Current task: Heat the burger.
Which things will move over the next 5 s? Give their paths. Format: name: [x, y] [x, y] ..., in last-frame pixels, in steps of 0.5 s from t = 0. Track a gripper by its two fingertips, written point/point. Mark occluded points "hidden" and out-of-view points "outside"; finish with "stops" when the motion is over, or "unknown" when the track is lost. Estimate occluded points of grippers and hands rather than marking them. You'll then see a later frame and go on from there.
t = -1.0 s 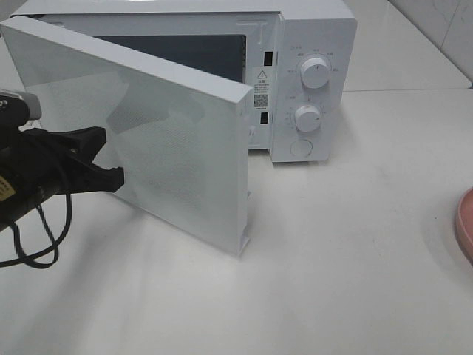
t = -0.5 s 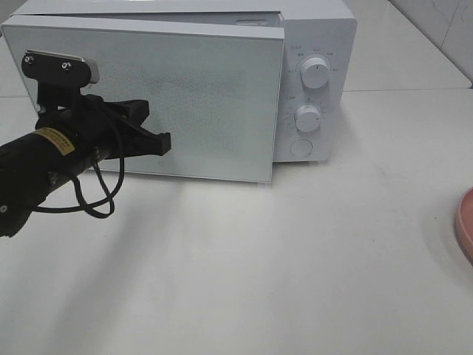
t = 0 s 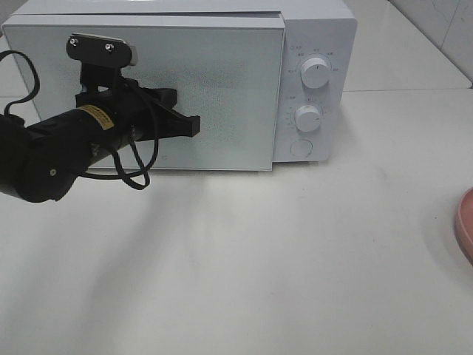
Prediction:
black robot gripper: [199, 125]/[176, 97] [238, 126]/[217, 97] [259, 124]/[239, 96] [250, 164]/[265, 140] [200, 208]/[208, 176] [86, 203]/[93, 180] outside outside outside outside outside

